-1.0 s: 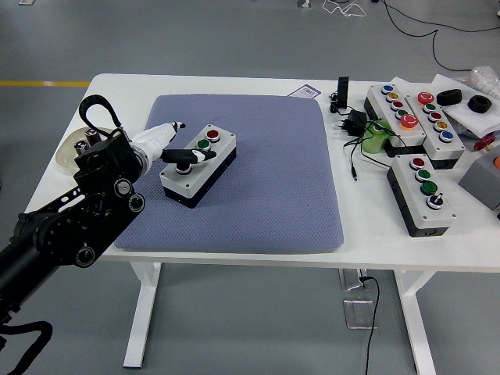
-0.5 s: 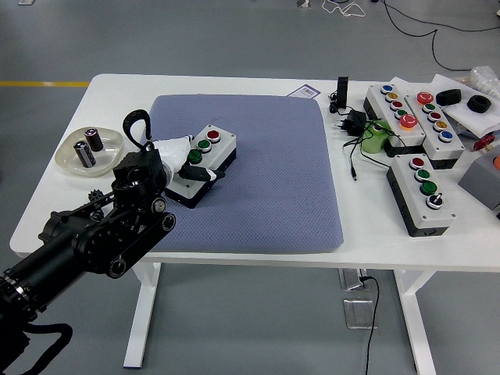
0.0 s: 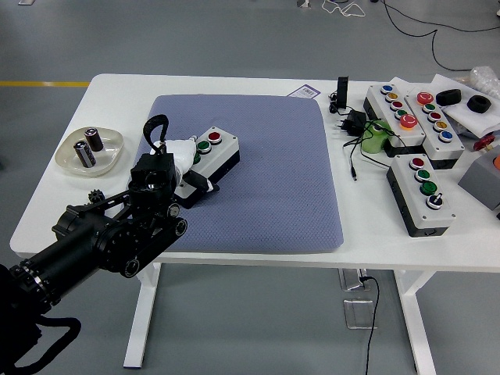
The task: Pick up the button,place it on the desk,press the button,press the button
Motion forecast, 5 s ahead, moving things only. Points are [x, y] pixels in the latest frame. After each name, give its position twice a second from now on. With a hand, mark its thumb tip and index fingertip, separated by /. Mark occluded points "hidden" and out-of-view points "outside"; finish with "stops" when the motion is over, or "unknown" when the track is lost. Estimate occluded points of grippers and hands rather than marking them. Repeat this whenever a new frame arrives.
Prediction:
grey push-button control box: [201, 166] [203, 156] [236, 149] [249, 166] [244, 182] [239, 184] stops
white and black robot hand: [217, 188]/[195, 140] [203, 178]/[192, 130] [229, 173]/[232, 121] [240, 188]/[253, 138] [234, 203]/[252, 155] [233, 203]/[251, 151] [242, 187]/[254, 130] [238, 155]/[258, 102] [225, 174]/[252, 147] [226, 184]/[248, 161] [228, 187]/[247, 168]

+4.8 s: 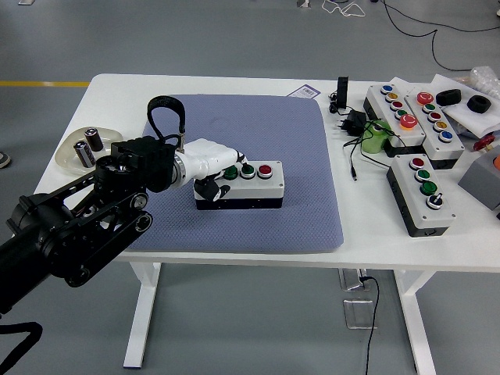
white and black robot hand: [228, 188]/[247, 168] [227, 186]/[247, 167] [251, 187]/[272, 166] [248, 187]/[267, 166] [245, 192]/[264, 170] [241, 172]/[264, 147] [239, 114]/[231, 76] [175, 85]/[194, 57] [148, 51]/[173, 66] [119, 49]/[143, 63] [94, 49]/[117, 62]

